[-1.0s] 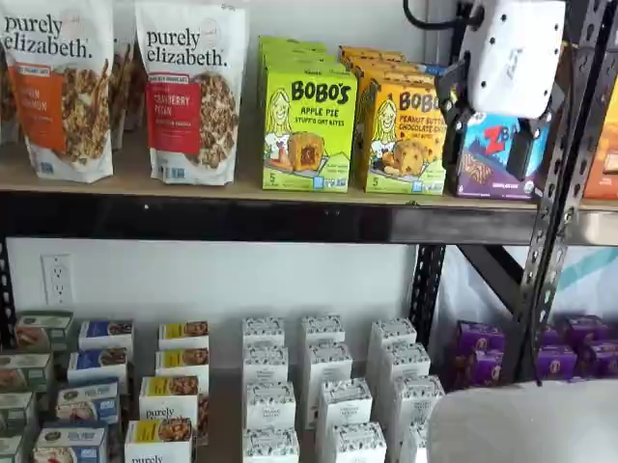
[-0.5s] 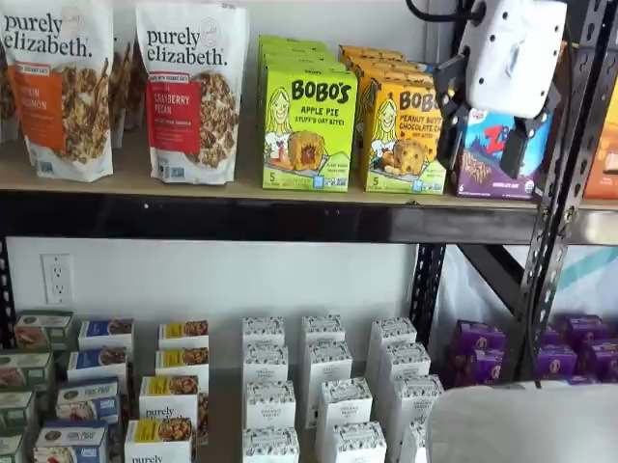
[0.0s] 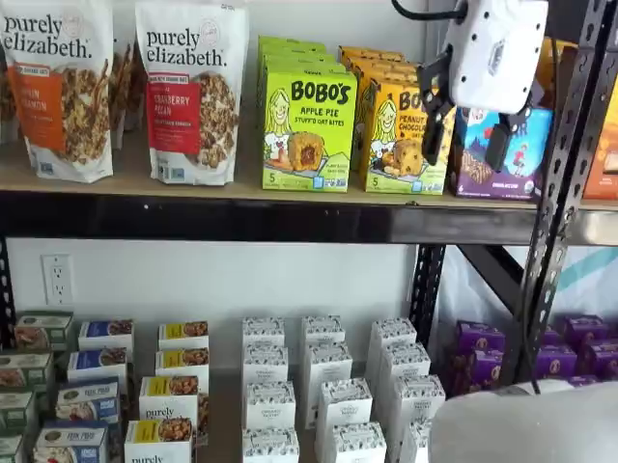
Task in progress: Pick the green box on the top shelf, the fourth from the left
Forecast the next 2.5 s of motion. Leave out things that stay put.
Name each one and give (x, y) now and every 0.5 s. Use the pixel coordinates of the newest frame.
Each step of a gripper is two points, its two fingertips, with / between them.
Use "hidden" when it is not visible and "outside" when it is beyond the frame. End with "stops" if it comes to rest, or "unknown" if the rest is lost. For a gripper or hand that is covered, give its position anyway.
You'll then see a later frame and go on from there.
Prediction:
white gripper with black fingers: (430, 162)/(494, 171) (396, 148)/(460, 157) (361, 129)/(425, 138) (336, 112)/(396, 122) (326, 100)/(382, 111) (320, 95)/(375, 105)

